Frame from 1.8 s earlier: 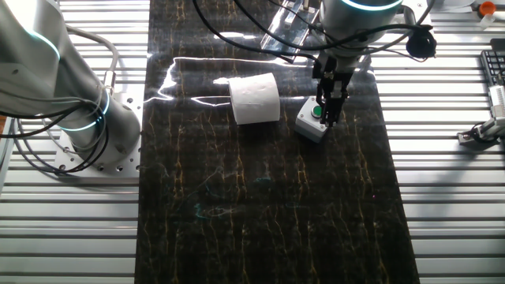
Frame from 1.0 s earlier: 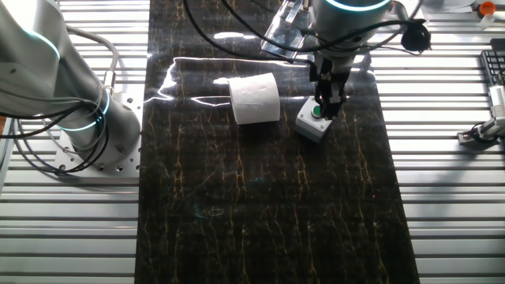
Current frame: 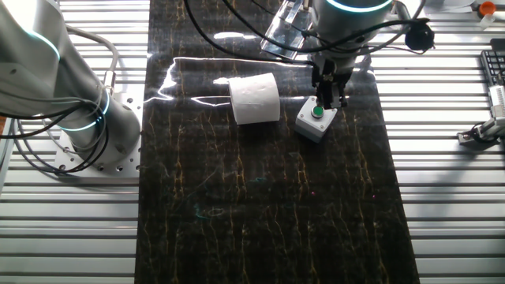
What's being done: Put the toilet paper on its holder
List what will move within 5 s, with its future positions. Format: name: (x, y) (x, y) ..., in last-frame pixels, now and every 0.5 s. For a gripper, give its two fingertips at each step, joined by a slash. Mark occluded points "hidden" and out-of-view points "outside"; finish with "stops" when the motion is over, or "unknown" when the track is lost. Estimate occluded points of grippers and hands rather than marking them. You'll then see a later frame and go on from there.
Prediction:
gripper: (321, 104)/(321, 104) (322, 103)/(322, 103) (321, 103)/(321, 103) (322, 103)/(322, 103) (336, 102)/(336, 102) (336, 102)/(336, 102) (334, 102)/(334, 102) (323, 97)/(323, 97) (290, 97)/(291, 98) (281, 90)/(281, 103) (276, 84)/(275, 100)

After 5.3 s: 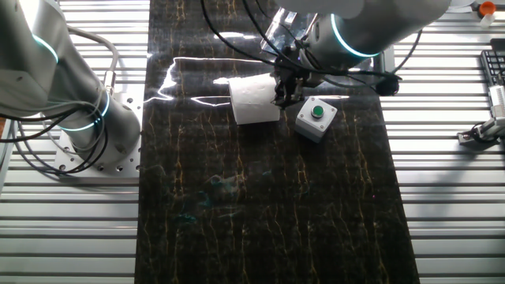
gripper: (274, 80)/(274, 101) (275, 74)/(275, 106) (273, 74)/(274, 106) (273, 74)/(274, 106) (274, 73)/(274, 105) (258, 75)/(260, 106) (248, 78)/(255, 107) (247, 82)/(255, 111) (247, 83)/(255, 112) (248, 82)/(254, 108) (250, 77)/(257, 100)

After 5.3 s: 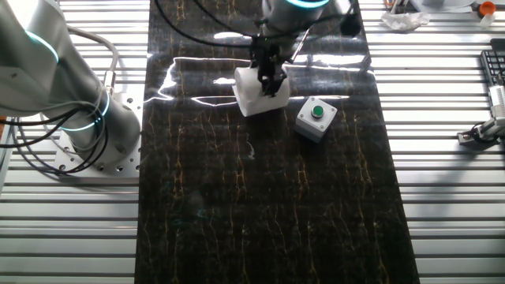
white toilet paper roll: (261, 89) (264, 85) (269, 77) (270, 73) (270, 72) (269, 71) stops
gripper: (255, 71)/(265, 93) (255, 67)/(271, 86) (264, 56)/(283, 73) (262, 55)/(284, 69) stops

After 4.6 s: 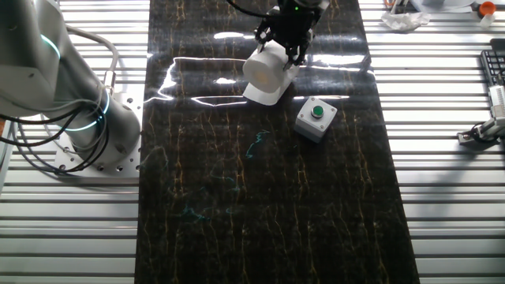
white toilet paper roll: (269, 69) (270, 67) (271, 63) (272, 54) (275, 49) (277, 41) (279, 35) stops
gripper: (263, 55)/(284, 69) (262, 54)/(284, 67) (264, 45)/(286, 59) (266, 37)/(287, 51) (269, 30)/(289, 44) (272, 18)/(291, 33) (271, 16)/(290, 30) stops

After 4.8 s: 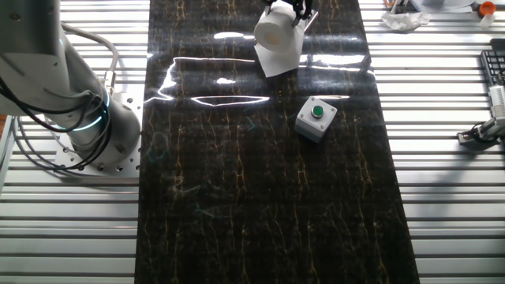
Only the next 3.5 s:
white toilet paper roll: (279, 34) (279, 33) (282, 28) (286, 21) (288, 20) (289, 19) stops
gripper: (270, 19)/(292, 28) (271, 17)/(292, 28) (277, 6)/(298, 17) (279, 1)/(298, 13) outside/(301, 10) (281, 2)/(301, 12) outside/(310, 11) (275, 3)/(305, 21)

